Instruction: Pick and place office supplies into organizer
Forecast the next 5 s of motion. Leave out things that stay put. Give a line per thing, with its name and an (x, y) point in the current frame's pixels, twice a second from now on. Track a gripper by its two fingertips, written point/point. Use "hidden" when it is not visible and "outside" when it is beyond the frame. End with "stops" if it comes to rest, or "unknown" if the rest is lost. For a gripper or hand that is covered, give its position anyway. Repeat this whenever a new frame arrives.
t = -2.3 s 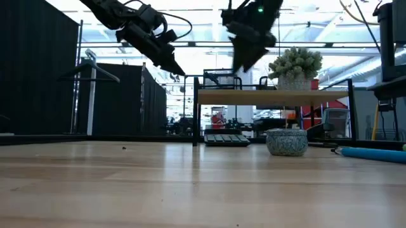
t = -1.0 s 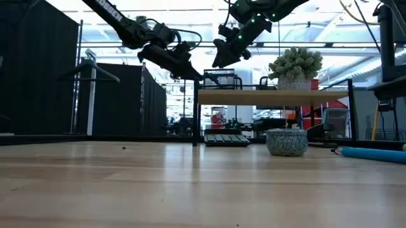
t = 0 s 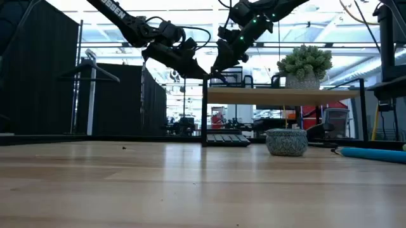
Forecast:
blue pen: (222, 79) (222, 79) (222, 79) (222, 77) (221, 67) (227, 32) (244, 41) (251, 68) (241, 104) (232, 140) (230, 148)
left gripper: (210, 78)/(208, 77) (210, 78)/(209, 76) (211, 78)/(209, 76) (213, 78)/(211, 76) (214, 78)/(212, 76) (206, 74)/(204, 73) (197, 72)/(195, 71) (189, 72)/(187, 71) (185, 76)/(183, 75) (181, 80)/(178, 80) (181, 80)/(177, 80)
right gripper: (210, 75)/(214, 75) (210, 74)/(214, 74) (210, 73)/(213, 73) (213, 67)/(215, 67) (212, 50)/(214, 50) (217, 12)/(219, 13) (241, 18)/(244, 18) (255, 44)/(259, 43) (248, 83)/(254, 82) (241, 122)/(248, 121) (237, 143)/(244, 142)

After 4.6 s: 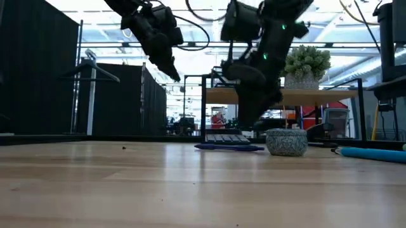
blue pen: (230, 148) (230, 148) (230, 147) (232, 148) (232, 148) (232, 148) (232, 148) (242, 117) (303, 101) (363, 136) (374, 157)
left gripper: (180, 80)/(177, 80) (181, 79)/(178, 79) (181, 79)/(178, 79) (181, 80)/(178, 80) (181, 80)/(178, 80) (181, 80)/(178, 80) (181, 80)/(178, 80) (181, 80)/(178, 80) (181, 80)/(178, 80) (184, 78)/(182, 78) (187, 77)/(184, 77)
right gripper: (239, 130)/(247, 129) (236, 147)/(243, 145) (236, 151)/(242, 149) (235, 133)/(239, 131) (226, 132)/(233, 130) (223, 147)/(229, 145) (223, 150)/(228, 149) (233, 120)/(237, 119) (289, 107)/(294, 107) (349, 141)/(356, 140) (335, 115)/(349, 116)

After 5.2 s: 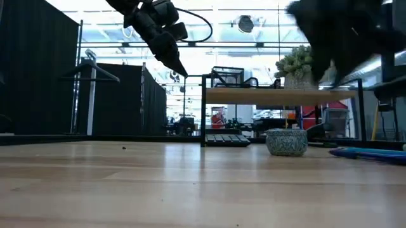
left gripper: (188, 77)/(185, 76) (186, 71)/(183, 71) (181, 63)/(178, 64) (178, 60)/(176, 61) (178, 60)/(176, 60) (184, 61)/(182, 62) (191, 62)/(189, 62) (195, 61)/(193, 61) (195, 61)/(193, 62) (194, 62)/(192, 63) (193, 63)/(191, 65)
right gripper: (315, 85)/(334, 87) (246, 52)/(255, 55) (217, 58)/(224, 60) (210, 66)/(215, 67) (218, 62)/(223, 63) (227, 57)/(233, 59) (253, 43)/(259, 46) (283, 33)/(291, 36) (296, 47)/(308, 49) (300, 72)/(315, 75) (304, 98)/(322, 100)

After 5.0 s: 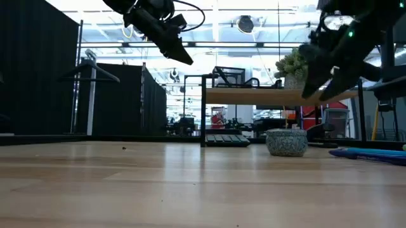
right gripper: (304, 98)/(322, 100) (314, 114)/(332, 114) (321, 124)/(341, 125) (315, 127)/(334, 127) (312, 129)/(330, 130) (310, 132)/(327, 132) (309, 133)/(326, 133) (310, 132)/(323, 131) (310, 131)/(325, 128) stops

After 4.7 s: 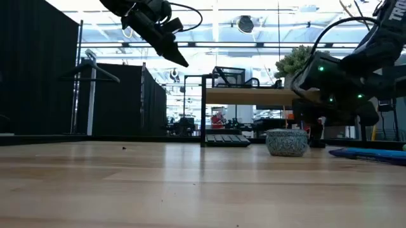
right gripper: (309, 131)/(329, 128) (308, 132)/(325, 130) (309, 133)/(323, 131) (309, 134)/(320, 133) (306, 133)/(317, 132) (305, 129)/(315, 129) (320, 110)/(336, 115) (315, 122)/(334, 125) (310, 125)/(328, 127) (305, 129)/(322, 130) (301, 130)/(319, 131)

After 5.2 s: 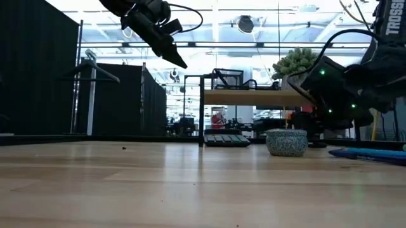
black stapler: (313, 136) (313, 136) (306, 136) (305, 136) (326, 137) (351, 138) (358, 137) stops
left gripper: (187, 67)/(185, 68) (187, 67)/(185, 68) (187, 68)/(185, 69) (188, 67)/(186, 69) (191, 67)/(189, 68) (193, 65)/(191, 66) (194, 65)/(192, 66) (193, 64)/(191, 65) (189, 61)/(187, 62) (185, 58)/(183, 59) (183, 58)/(181, 59)
right gripper: (301, 130)/(318, 132) (301, 131)/(316, 132) (299, 132)/(309, 132) (301, 132)/(309, 132) (327, 132)/(336, 132) (364, 134)/(374, 134) (371, 122)/(388, 120) (359, 110)/(382, 108) (299, 119)/(318, 118) (240, 129)/(254, 129) (232, 141)/(243, 142)

